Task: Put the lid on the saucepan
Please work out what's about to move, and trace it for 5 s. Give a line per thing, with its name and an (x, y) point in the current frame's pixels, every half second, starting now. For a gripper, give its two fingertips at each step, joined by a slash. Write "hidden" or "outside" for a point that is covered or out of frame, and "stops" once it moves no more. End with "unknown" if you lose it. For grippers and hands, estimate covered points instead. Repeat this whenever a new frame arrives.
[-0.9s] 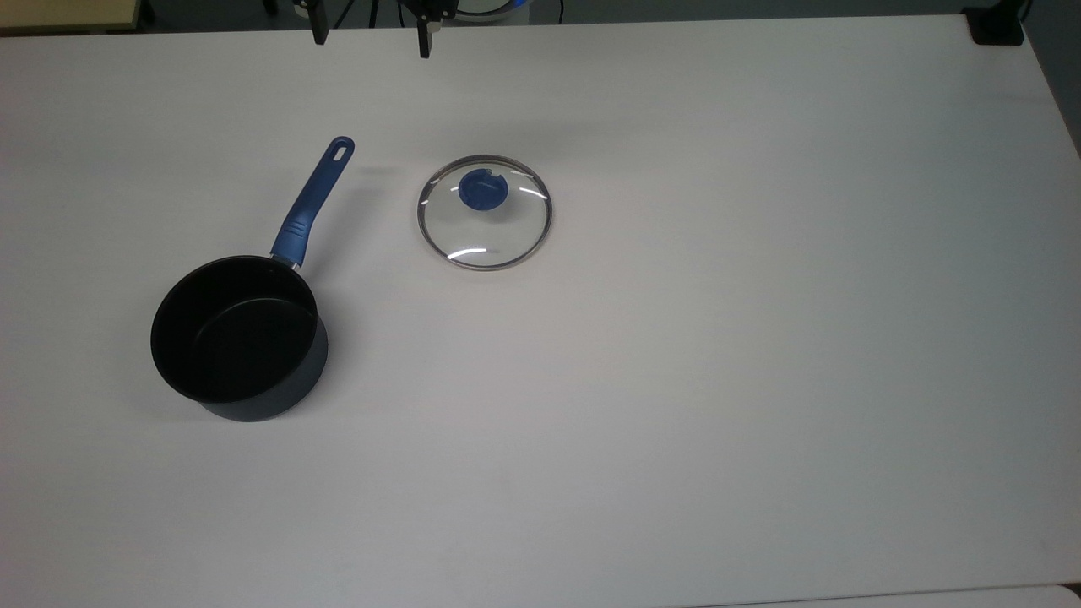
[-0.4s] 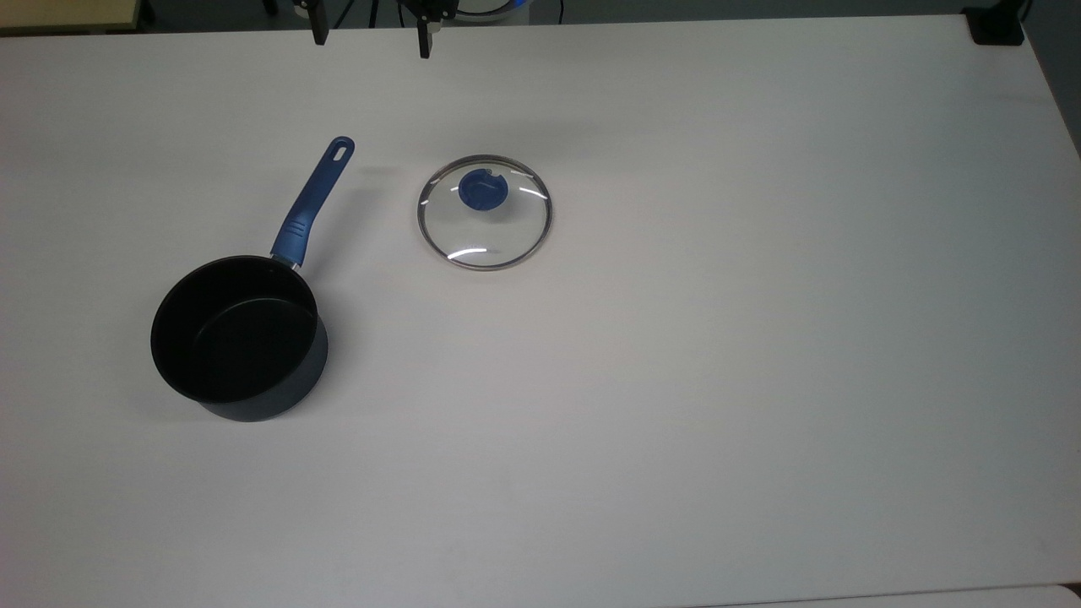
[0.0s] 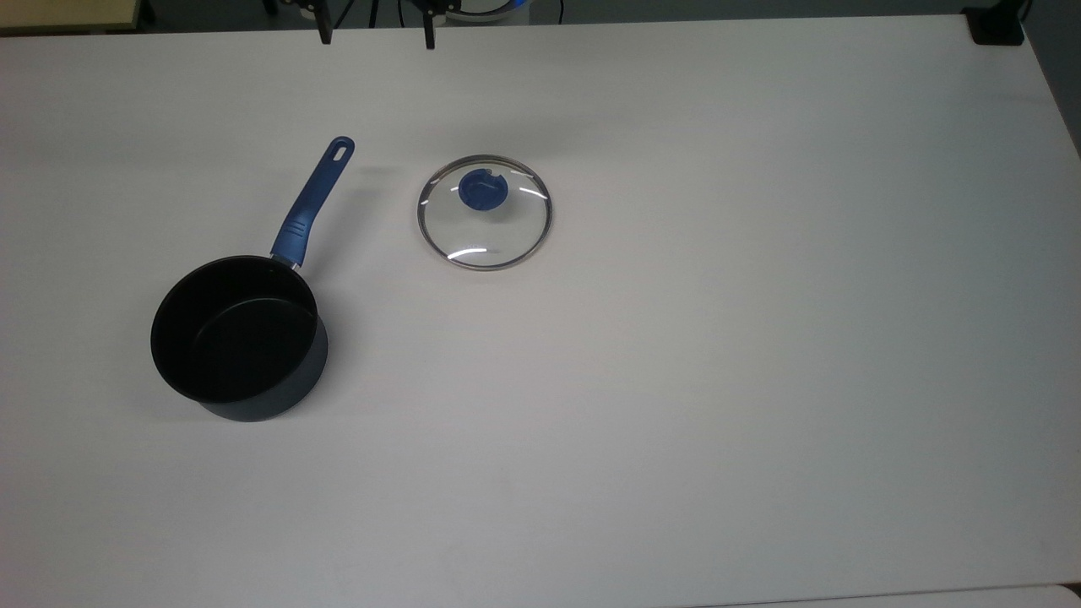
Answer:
glass lid with blue knob: (485, 211) (485, 211) (485, 211) (485, 211) (491, 214) (475, 199) (374, 160) (288, 272) (254, 319) (240, 324) (228, 329)
gripper: (332, 43)/(425, 44) (368, 57)/(450, 45) (439, 146)/(510, 155) (459, 186)/(526, 201) (472, 204)/(523, 214) (454, 188)/(504, 197) (333, 134)/(390, 145) (239, 261)/(285, 285) (232, 299)/(275, 327) (218, 296)/(260, 325) (202, 304)/(245, 336)

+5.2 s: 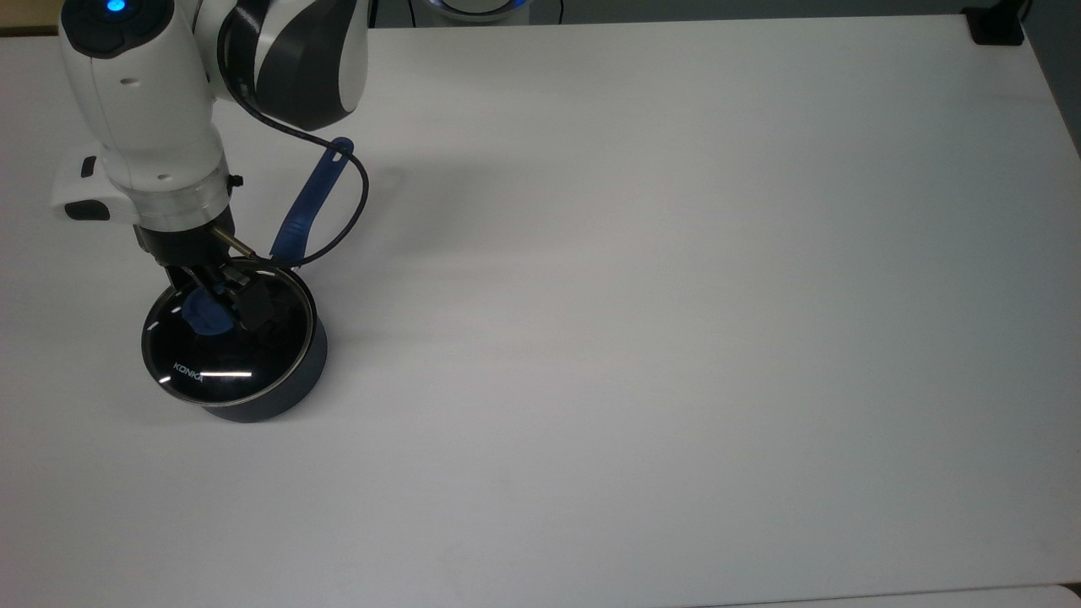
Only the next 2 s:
gripper: (192, 293)/(250, 337) (170, 249)/(230, 295) (196, 74)/(264, 117) (292, 39)/(379, 59) (291, 45)/(382, 54)

